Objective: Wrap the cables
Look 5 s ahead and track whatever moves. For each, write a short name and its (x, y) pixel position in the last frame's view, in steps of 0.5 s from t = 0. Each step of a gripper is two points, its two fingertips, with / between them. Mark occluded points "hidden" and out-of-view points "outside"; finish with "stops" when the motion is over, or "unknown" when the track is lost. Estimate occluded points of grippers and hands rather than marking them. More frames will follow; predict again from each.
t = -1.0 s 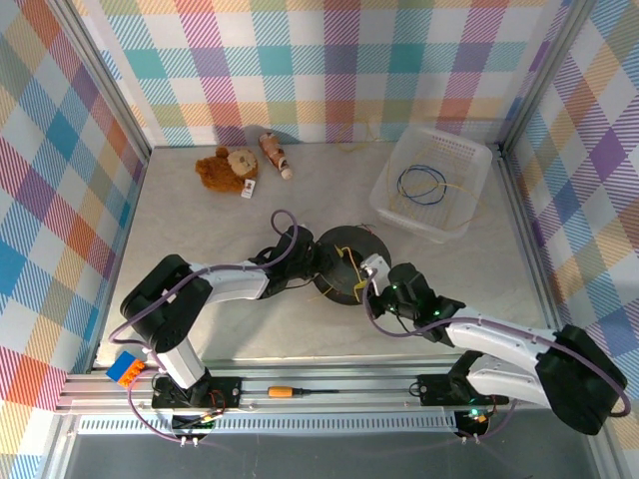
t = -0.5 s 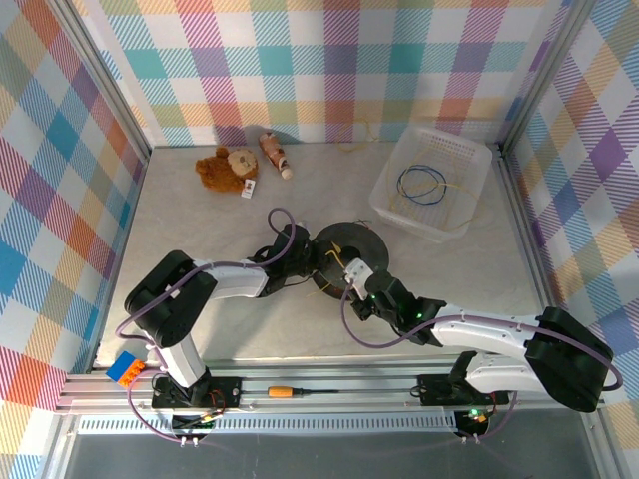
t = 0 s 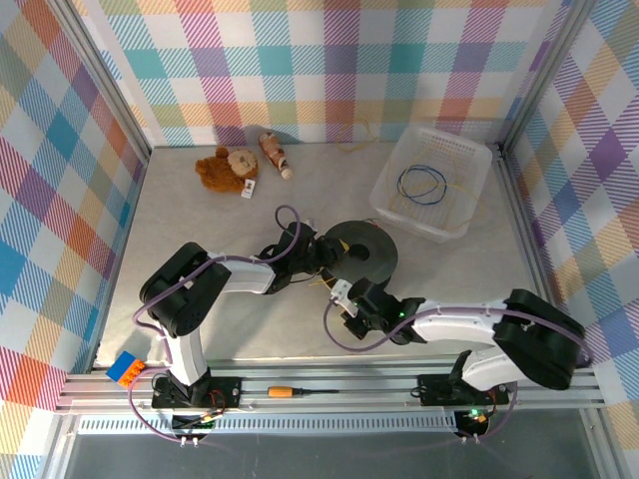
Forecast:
black spool: (358, 259) (359, 259) (354, 260) (350, 260) (342, 257) stops
robot's left gripper: (343, 249)/(347, 246) (343, 249)/(347, 246) (336, 254)/(345, 247) (319, 264)/(337, 250) (302, 270)/(324, 254) (298, 271)/(321, 256) (301, 281)/(318, 274) (315, 294)/(327, 290) (328, 283)/(335, 279) (322, 283)/(326, 281) (322, 283)/(322, 283)
robot's right gripper: (344, 311)/(344, 310) (343, 306)/(343, 305) (347, 305)/(348, 305) (345, 305)/(349, 303) (340, 305)/(354, 298) (336, 305)/(361, 294) (333, 303)/(357, 293) stops

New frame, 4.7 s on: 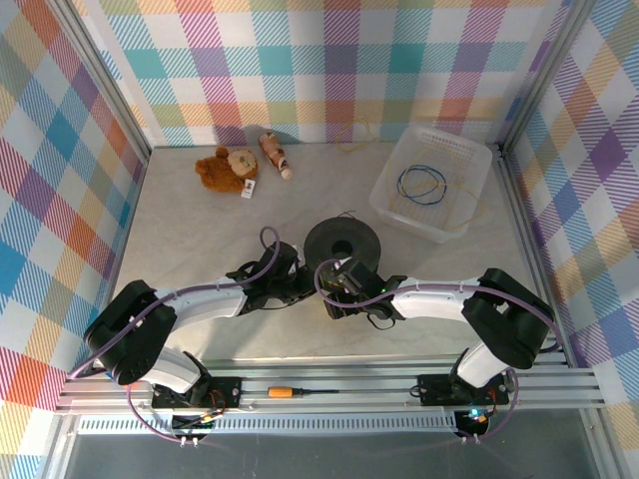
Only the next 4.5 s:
robot's left gripper: (322, 282)/(325, 281) (320, 281)/(320, 281) (318, 279)/(318, 278) (314, 261)/(314, 261) (299, 262)/(311, 253) (257, 251)/(287, 237) (190, 243)/(227, 232) (193, 241)/(228, 236) (198, 235)/(232, 231) (199, 235)/(233, 231)
robot's right gripper: (331, 302)/(355, 291) (324, 300)/(352, 287) (337, 293)/(367, 280) (350, 289)/(382, 279) (356, 286)/(389, 277) (377, 265)/(411, 262) (422, 253)/(458, 257) (443, 247)/(478, 256) (428, 231)/(461, 234) (426, 230)/(459, 232)

